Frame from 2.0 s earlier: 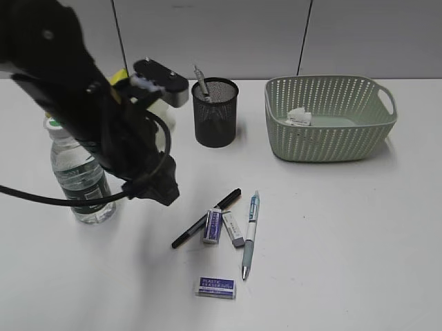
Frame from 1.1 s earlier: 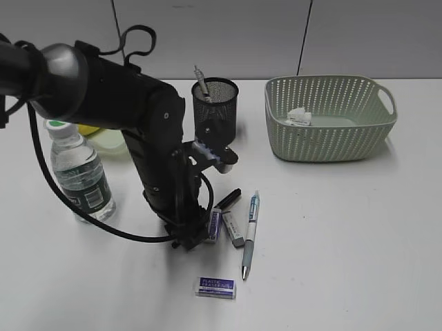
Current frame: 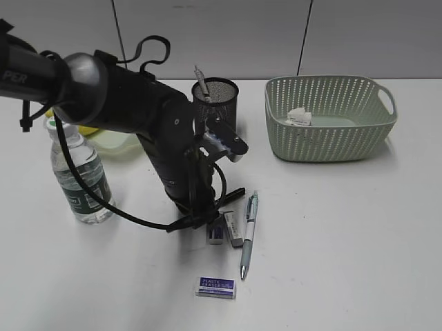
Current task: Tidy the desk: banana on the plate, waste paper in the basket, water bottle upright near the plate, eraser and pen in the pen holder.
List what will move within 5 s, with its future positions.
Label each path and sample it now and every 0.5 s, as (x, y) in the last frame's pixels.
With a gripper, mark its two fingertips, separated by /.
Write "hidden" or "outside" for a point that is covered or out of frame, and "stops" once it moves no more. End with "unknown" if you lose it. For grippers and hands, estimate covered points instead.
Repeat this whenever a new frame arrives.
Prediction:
black pen: (206, 210) (229, 136) (222, 62) (218, 42) (218, 82) (221, 99) (222, 105) stops
robot's left gripper: (200, 213)/(202, 216) (221, 149)/(224, 152) (222, 34)/(226, 35) (218, 56)/(222, 56) (216, 77)/(224, 77) (211, 49)/(229, 49) outside outside outside outside outside
robot's right gripper: outside outside outside outside outside outside outside outside outside outside (292, 160)/(333, 157)

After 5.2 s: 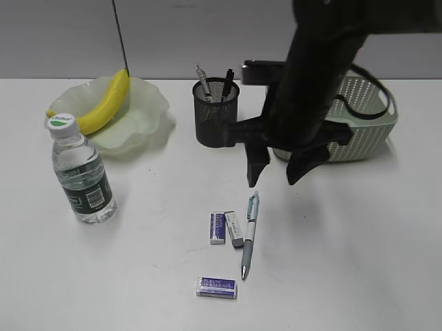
light blue and white pen: (249, 235) (249, 235) (251, 234) (251, 236) (259, 235) (241, 176) (217, 104) (200, 51) (206, 71) (215, 92) (218, 100)
robot's right gripper: (256, 178)/(292, 177) (238, 207)/(269, 206) (253, 209)/(260, 208) (246, 209)/(269, 208) (252, 215)/(261, 215) (233, 151)/(240, 151) (206, 13)/(213, 12) (194, 39)/(199, 37) (195, 65)/(211, 59) (242, 38)/(266, 30) (336, 64)/(354, 58)

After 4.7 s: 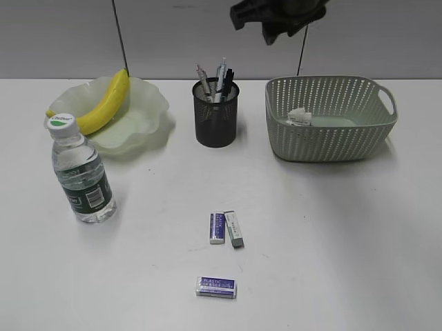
robot's left gripper: outside outside outside outside (118, 189)/(126, 207) (201, 251)/(199, 280) (218, 270)/(218, 300) (219, 280)/(219, 294) (230, 225)/(232, 239) (220, 62)/(228, 71) (220, 62)/(229, 68)
robot's right gripper: (270, 40)/(289, 33) (396, 111)/(415, 104) outside outside stops

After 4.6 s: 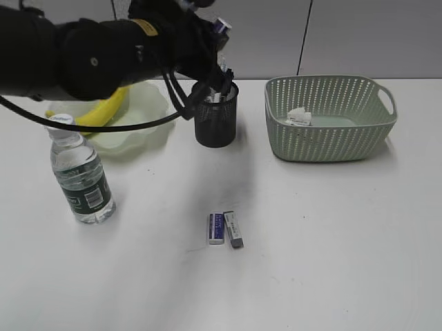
robot's left gripper: (215, 36)/(224, 44) (214, 71)/(224, 74) (205, 74)/(226, 81) outside outside outside outside stops
robot's right gripper: outside outside outside outside outside outside outside (251, 183)/(280, 170) (232, 240)/(259, 227) (229, 242)/(251, 232) (235, 203)/(236, 202)

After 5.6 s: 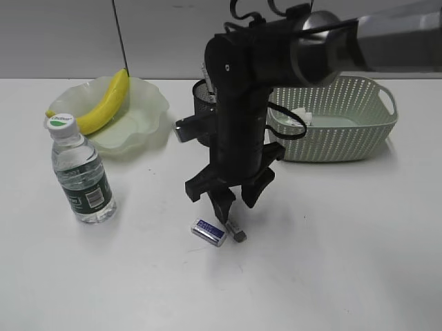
blue-sleeved eraser: (209, 232) (209, 232) (214, 227) stops
grey and white eraser: (231, 225) (231, 225) (234, 222) (238, 220) (229, 163) hidden hidden hidden hidden hidden hidden
robot's right gripper: (223, 217)/(248, 204) (227, 234)/(245, 224) (235, 230)/(249, 221) (233, 231)/(250, 220) (233, 195)/(241, 189) (214, 83)/(223, 78) (210, 88)/(219, 84) (213, 96)/(240, 85) (281, 128)/(306, 114) (439, 254)/outside outside

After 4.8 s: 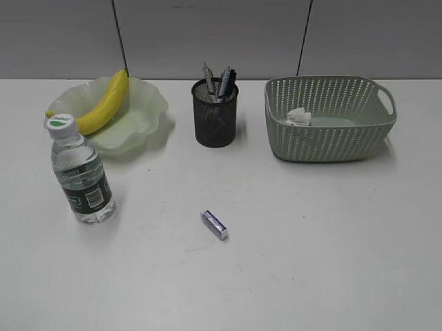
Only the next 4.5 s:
blue-sleeved eraser: (215, 226) (215, 226) (215, 226) (215, 226) (215, 226) (215, 226) (217, 222) (226, 122) (222, 90) hidden
robot's left gripper: outside outside (78, 201)/(99, 193) (203, 203)/(224, 192) (202, 215)/(222, 206) (205, 228)/(224, 219) (213, 229)/(218, 227) (231, 115)/(236, 113) (215, 75)/(220, 73) (212, 79)/(221, 79)

